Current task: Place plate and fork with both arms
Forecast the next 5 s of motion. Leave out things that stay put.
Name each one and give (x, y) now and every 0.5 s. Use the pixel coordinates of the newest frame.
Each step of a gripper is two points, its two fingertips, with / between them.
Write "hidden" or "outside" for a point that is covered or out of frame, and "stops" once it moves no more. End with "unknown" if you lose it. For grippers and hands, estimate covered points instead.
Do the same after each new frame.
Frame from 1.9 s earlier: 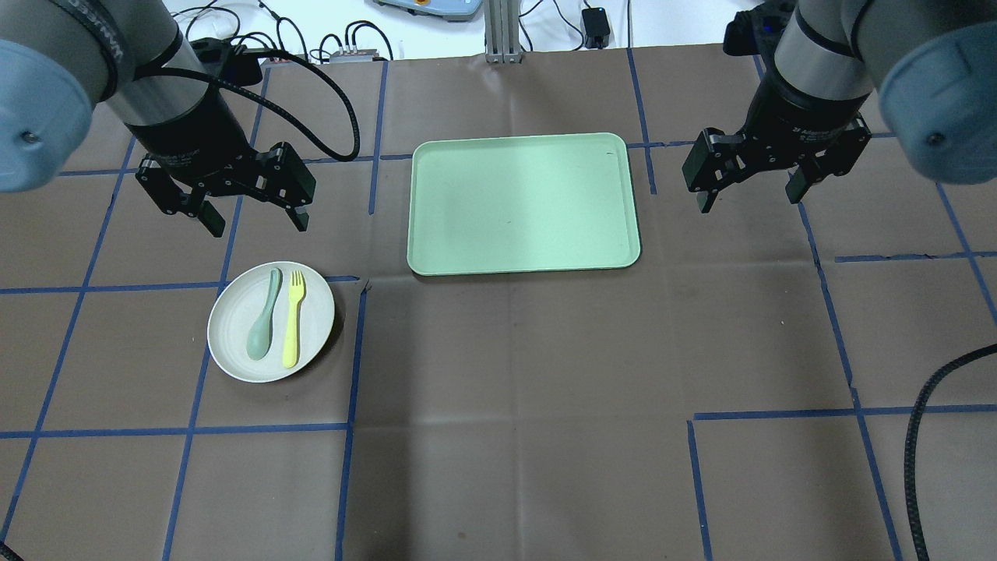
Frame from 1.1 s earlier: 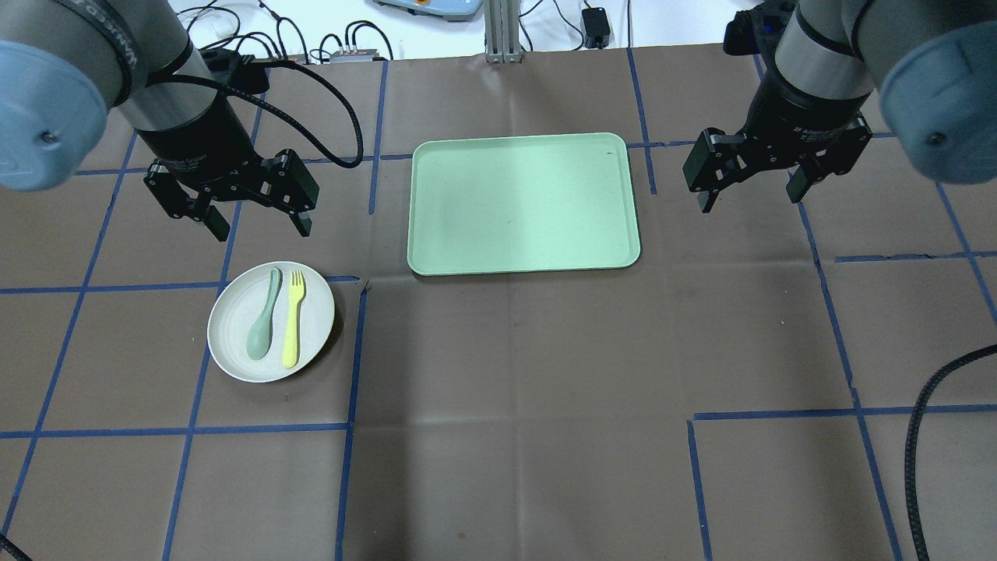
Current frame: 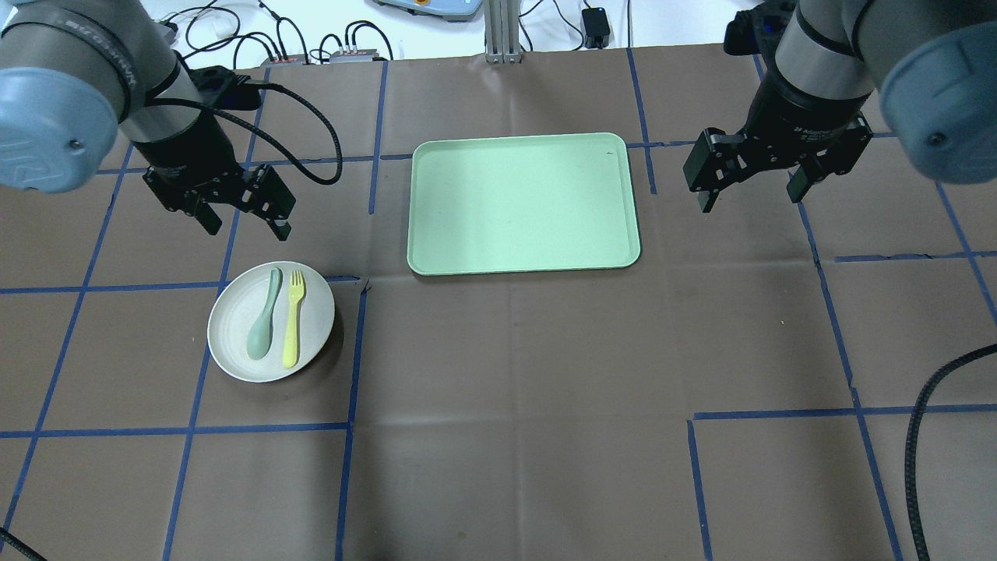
white round plate: (271, 321) (271, 321) (271, 321) (271, 321) (271, 321) (271, 321) (275, 322) (277, 324) (280, 325) (305, 302) (376, 257)
yellow fork: (293, 319) (293, 319) (293, 319) (293, 319) (293, 319) (293, 319) (297, 319) (300, 321) (302, 324) (327, 299) (397, 255)
pale green spoon: (263, 316) (263, 316) (263, 316) (263, 316) (263, 316) (263, 316) (267, 318) (269, 318) (271, 318) (295, 295) (364, 253)
robot's left gripper: (217, 231)/(280, 235) (169, 258)/(224, 261) (178, 281)/(226, 286) (196, 298)/(239, 301) (201, 315)/(237, 316) (211, 321)/(230, 322) (218, 327)/(228, 327) (219, 327)/(223, 327) (219, 324)/(221, 324) (238, 306)/(240, 306) (303, 260)/(305, 260)

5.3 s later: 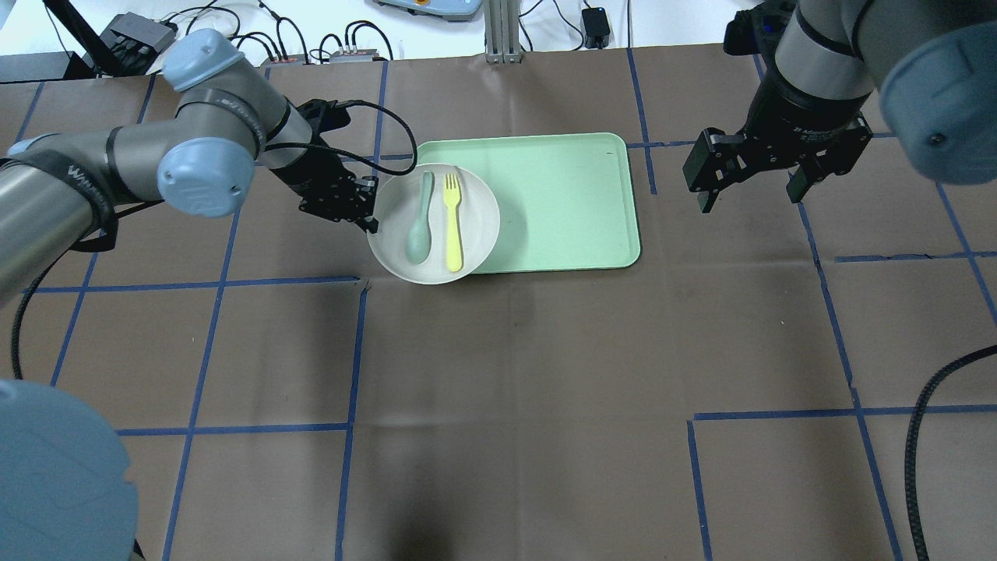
white round plate: (433, 223) (475, 204) (504, 194) (509, 201) (516, 206) stops
yellow fork: (453, 223) (492, 204) (519, 194) (524, 199) (530, 204) (537, 209) stops
pale green spoon: (421, 221) (462, 203) (491, 194) (496, 199) (502, 204) stops
robot's left gripper: (364, 230)/(366, 230) (431, 202)/(433, 201) (449, 201)/(451, 200) (450, 206)/(452, 206) (460, 210)/(462, 210) (455, 209)/(473, 206) (420, 187)/(468, 179) (349, 170)/(416, 166) (297, 184)/(374, 183) (265, 187)/(348, 189) (256, 185)/(340, 190)
robot's right gripper: (707, 204)/(789, 195) (707, 205)/(789, 196) (707, 205)/(788, 196) (707, 206)/(788, 196) (707, 206)/(789, 196) (708, 205)/(789, 196) (708, 205)/(790, 196) (708, 201)/(790, 192) (693, 173)/(773, 166) (612, 140)/(683, 135) (542, 147)/(605, 143)

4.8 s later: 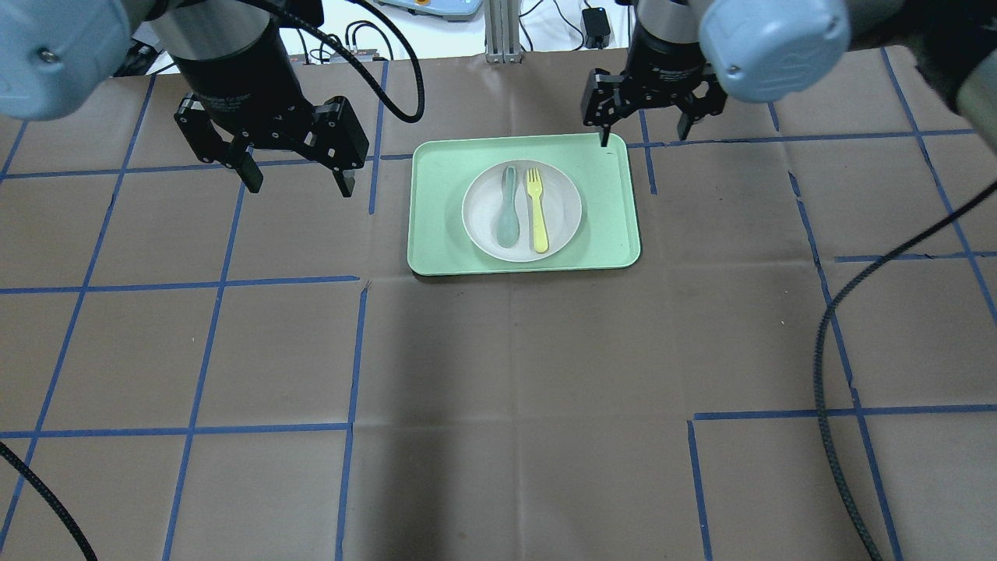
yellow fork: (537, 210) (537, 210) (537, 210) (537, 210) (537, 210) (537, 210) (538, 210) (540, 204) (554, 197) (599, 198) (608, 209)
robot's left gripper: (257, 186)/(342, 190) (254, 184)/(337, 189) (250, 187)/(334, 192) (246, 192)/(330, 197) (246, 192)/(329, 195) (247, 192)/(330, 196) (248, 192)/(331, 196) (250, 193)/(333, 197) (250, 194)/(332, 198) (247, 202)/(330, 205) (247, 202)/(329, 206)
robot's right gripper: (558, 138)/(624, 132) (526, 166)/(584, 162) (521, 184)/(565, 181) (529, 199)/(558, 197) (531, 207)/(557, 205) (532, 210)/(556, 208) (536, 212)/(553, 211) (538, 207)/(547, 206) (544, 193)/(553, 192) (594, 196)/(603, 195) (605, 210)/(614, 210)

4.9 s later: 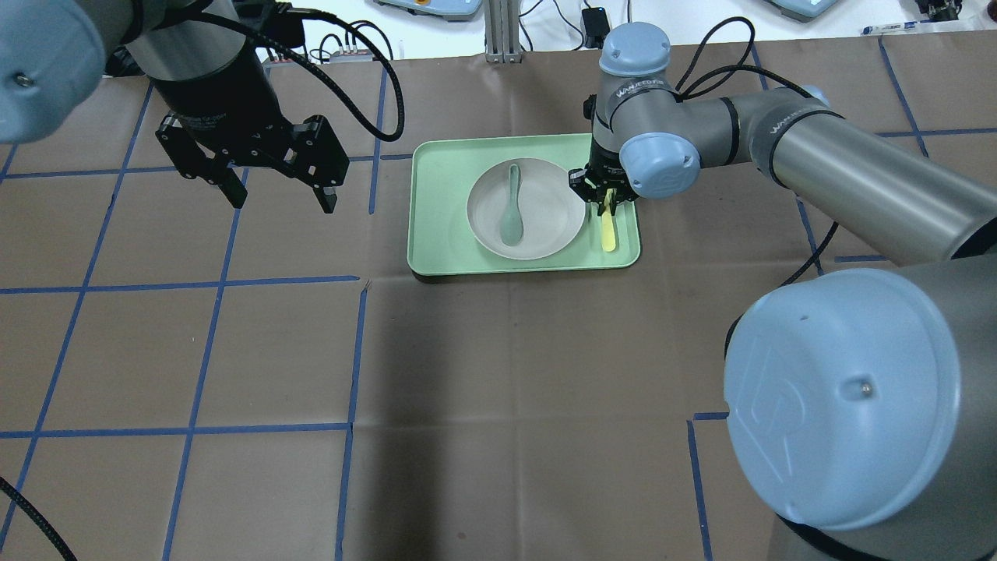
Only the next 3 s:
robot's right gripper: (605, 209)/(614, 209) (605, 203)/(618, 203) (596, 181)/(648, 181) (653, 167)/(720, 162) (698, 192)/(779, 185) (707, 214)/(790, 207) (708, 212)/(791, 207)

